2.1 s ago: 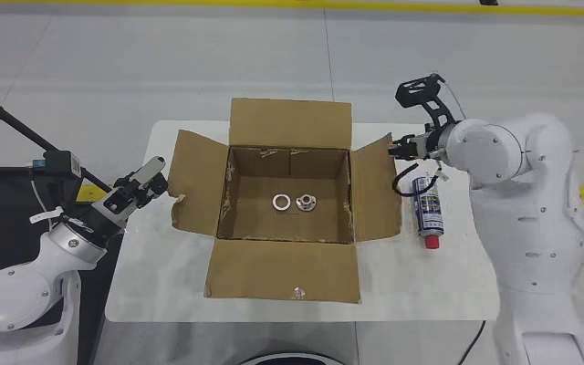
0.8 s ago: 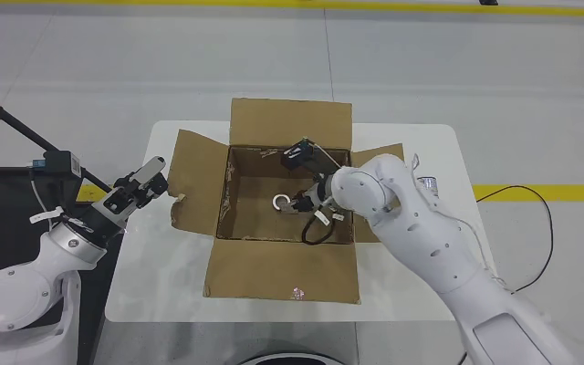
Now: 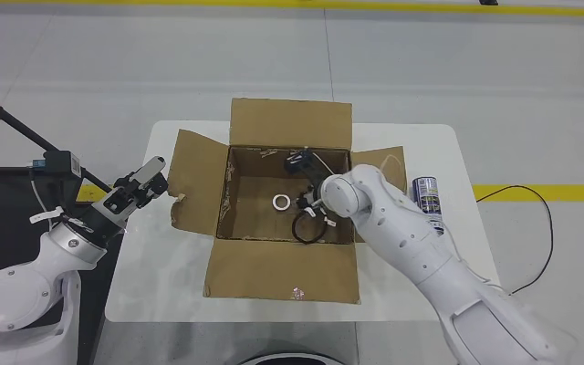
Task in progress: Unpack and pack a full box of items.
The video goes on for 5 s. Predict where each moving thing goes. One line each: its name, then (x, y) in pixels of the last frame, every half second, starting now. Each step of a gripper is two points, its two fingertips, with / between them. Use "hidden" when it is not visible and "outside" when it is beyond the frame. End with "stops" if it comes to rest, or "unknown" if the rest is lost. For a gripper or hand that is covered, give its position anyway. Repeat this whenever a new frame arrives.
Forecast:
metal flange hub: (306, 203) (306, 203) (303, 199) (293, 191) (302, 176) (370, 158) (441, 163) (452, 177) (453, 186) (454, 193) (453, 198)
robot's right gripper: (289, 205)/(313, 192) (294, 203)/(312, 194) (300, 200)/(307, 196) (287, 191)/(294, 187) (283, 183)/(290, 177) (376, 147)/(386, 143) (443, 158)/(454, 158) (450, 172)/(460, 172) (453, 181)/(463, 183) (452, 186)/(461, 188) (449, 192)/(458, 194)

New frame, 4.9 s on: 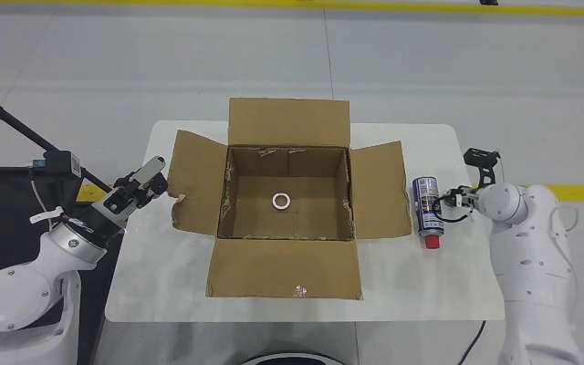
silver metal ring: (281, 201) (281, 201) (281, 201) (281, 201) (281, 201) (281, 201) (281, 201) (279, 201) (273, 197) (263, 188) (316, 160)
robot's right gripper: (450, 191)/(458, 193) (445, 190)/(469, 195) (451, 159)/(502, 168) (357, 139)/(399, 120) (267, 193)/(294, 166) (271, 203)/(296, 185) (276, 199)/(290, 189) (278, 199)/(285, 194) (276, 191)/(277, 191) (265, 183)/(266, 183) (319, 154)/(319, 154)

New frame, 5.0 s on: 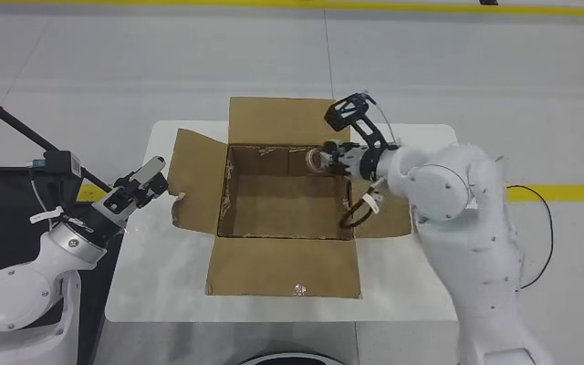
silver metal ring: (316, 160) (438, 170) (454, 208) (460, 225) (458, 229) stops
robot's left gripper: (157, 175)/(159, 160) (157, 175)/(159, 160) (157, 175)/(159, 160) (157, 175)/(159, 160) (157, 175)/(159, 160) (157, 175)/(159, 160) (157, 175)/(159, 160) (146, 171)/(145, 154) (129, 173)/(126, 159) (126, 176)/(121, 163) (120, 177)/(112, 164)
robot's right gripper: (319, 154)/(319, 154) (445, 166)/(446, 166) (471, 212)/(472, 212) (466, 227)/(467, 227) (461, 229)/(466, 230) (456, 229)/(473, 234) (446, 205)/(493, 219) (407, 166)/(449, 178) (380, 171)/(413, 179) (364, 178)/(393, 183) (354, 180)/(384, 182)

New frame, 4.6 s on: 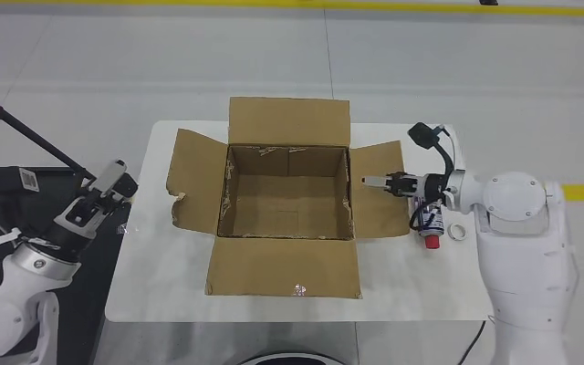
silver metal ring: (457, 232) (457, 232) (457, 232) (457, 232) (457, 232) (457, 232) (457, 232) (457, 232) (455, 222) (451, 199) (424, 182)
robot's left gripper: (125, 177)/(118, 164) (119, 177)/(111, 164) (123, 175)/(113, 163) (125, 175)/(116, 163) (147, 169)/(138, 160) stops
robot's right gripper: (362, 179)/(391, 183) (357, 178)/(388, 181) (387, 175)/(427, 179) (386, 176)/(425, 180) (432, 195)/(482, 198) (458, 218)/(494, 222) (459, 226)/(481, 228) (457, 230)/(474, 231) (462, 232)/(466, 232) (460, 200)/(461, 200) (426, 168)/(427, 168)

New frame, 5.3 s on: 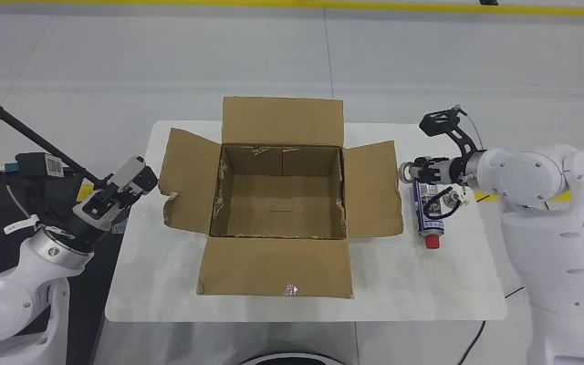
silver metal ring: (408, 172) (400, 167) (415, 152) (419, 139) (412, 137) (377, 136) (306, 156) (272, 185) (275, 188) (277, 191) (279, 193)
robot's right gripper: (410, 169)/(411, 169) (395, 162)/(396, 161) (422, 147)/(422, 147) (421, 132)/(422, 132) (418, 135)/(418, 135) (378, 128)/(379, 128) (305, 148)/(306, 148) (273, 184)/(273, 183) (281, 190)/(282, 190) (275, 195)/(287, 183) (264, 193)/(278, 177)

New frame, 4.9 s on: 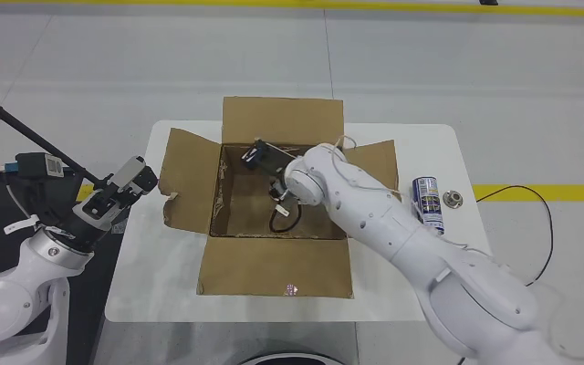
robot's right gripper: (268, 191)/(280, 177) (261, 206)/(282, 178) (377, 147)/(435, 117) (444, 176)/(503, 167) (454, 189)/(499, 188) (454, 189)/(499, 188) (451, 188)/(498, 187) (445, 189)/(497, 197) (451, 191)/(477, 198) (445, 191)/(469, 197) (445, 194)/(464, 199)

